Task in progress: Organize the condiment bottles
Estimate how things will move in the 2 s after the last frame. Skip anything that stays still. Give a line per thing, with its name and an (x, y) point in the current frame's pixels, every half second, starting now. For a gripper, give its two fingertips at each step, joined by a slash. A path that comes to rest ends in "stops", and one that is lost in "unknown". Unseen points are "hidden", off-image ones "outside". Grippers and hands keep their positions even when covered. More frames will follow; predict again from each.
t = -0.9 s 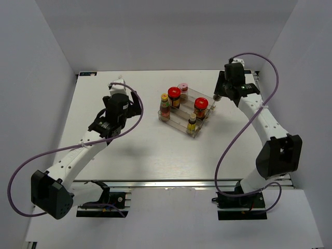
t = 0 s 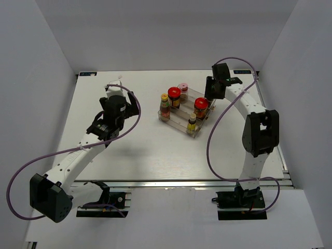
robot's left gripper: (116, 107)/(134, 103) (115, 107)/(133, 103) (116, 107)/(133, 103) (118, 108)/(136, 104) (105, 110)/(121, 102)
robot's right gripper: (207, 96)/(214, 97) (206, 99)/(214, 100) (206, 98)/(216, 99) (214, 79)/(230, 82) (237, 124)/(252, 133)

